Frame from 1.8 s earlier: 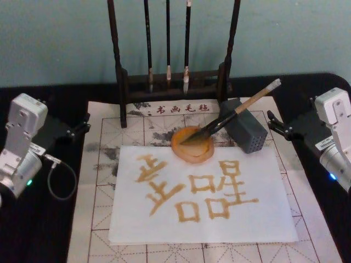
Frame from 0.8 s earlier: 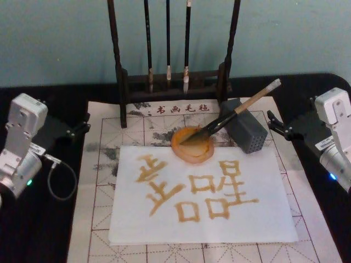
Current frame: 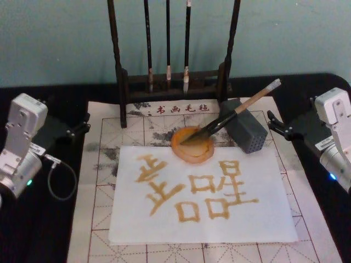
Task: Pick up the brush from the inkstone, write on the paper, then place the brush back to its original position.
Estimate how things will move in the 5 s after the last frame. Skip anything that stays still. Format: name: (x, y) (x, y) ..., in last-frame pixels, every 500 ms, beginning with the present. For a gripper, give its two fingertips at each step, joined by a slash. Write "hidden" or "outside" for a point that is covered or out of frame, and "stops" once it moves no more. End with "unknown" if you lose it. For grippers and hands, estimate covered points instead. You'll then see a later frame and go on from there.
robot's right gripper: (270, 112)/(302, 94) (270, 112)/(302, 94) (270, 112)/(302, 95) (266, 111)/(295, 104) (261, 103)/(283, 110) (251, 92)/(269, 106) (243, 88)/(261, 103) (240, 80)/(256, 95) stops

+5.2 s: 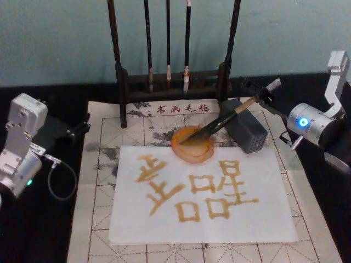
large calligraphy brush with wooden handle: (229, 116) (229, 116) (229, 116) (229, 116) (229, 116) (229, 116) (228, 115) (228, 113) (230, 106) (233, 95) (236, 98)
robot's right gripper: (240, 79)/(256, 95) (242, 79)/(257, 95) (241, 80)/(255, 97) (241, 82)/(255, 99) (241, 82)/(255, 99) (243, 85)/(252, 96) (247, 89)/(250, 92) (247, 89)/(250, 92) (248, 79)/(250, 82) (248, 67)/(252, 68) (245, 73)/(249, 73)

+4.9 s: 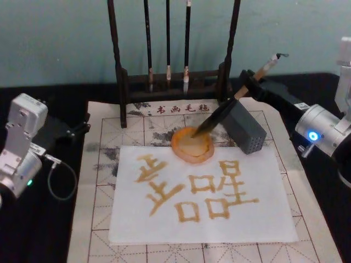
large calligraphy brush with wooden handle: (235, 98) (239, 99) (249, 102) (259, 104) (269, 110) (278, 127) (278, 144) (277, 157) (278, 164) (277, 168) (276, 172)
robot's right gripper: (245, 72)/(249, 72) (247, 74)/(252, 73) (254, 69)/(259, 68) (262, 67)/(267, 66) (282, 83)/(286, 81) (290, 100)/(294, 97) (285, 119)/(289, 115) (282, 136)/(285, 130) (282, 145)/(285, 138) (279, 149)/(282, 142) (277, 153)/(280, 146)

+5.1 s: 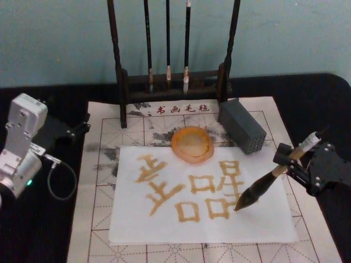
large calligraphy brush with wooden handle: (276, 173) (278, 176) (280, 179) (282, 182) (283, 149) (277, 118) (260, 97) (249, 95) (242, 101) (235, 107) (232, 111)
robot's right gripper: (277, 154)/(280, 147) (277, 160)/(280, 153) (280, 166)/(282, 159) (283, 164)/(285, 156) (288, 133)/(291, 126) (287, 89)/(290, 85) (276, 65)/(279, 64) (262, 63)/(265, 66) (257, 75)/(259, 78) (254, 83)/(256, 87) (252, 88)/(254, 92)

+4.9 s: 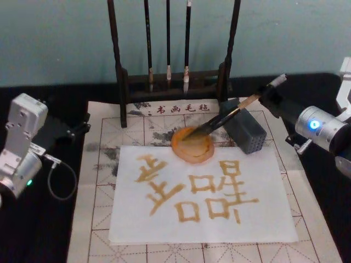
robot's right gripper: (252, 87)/(255, 91) (251, 90)/(253, 94) (250, 92)/(252, 96) (249, 90)/(252, 96) (245, 86)/(255, 100) (244, 84)/(257, 103) (257, 86)/(270, 105) (258, 105)/(277, 112) (247, 127)/(273, 119) (239, 141)/(266, 124) (237, 151)/(262, 130)

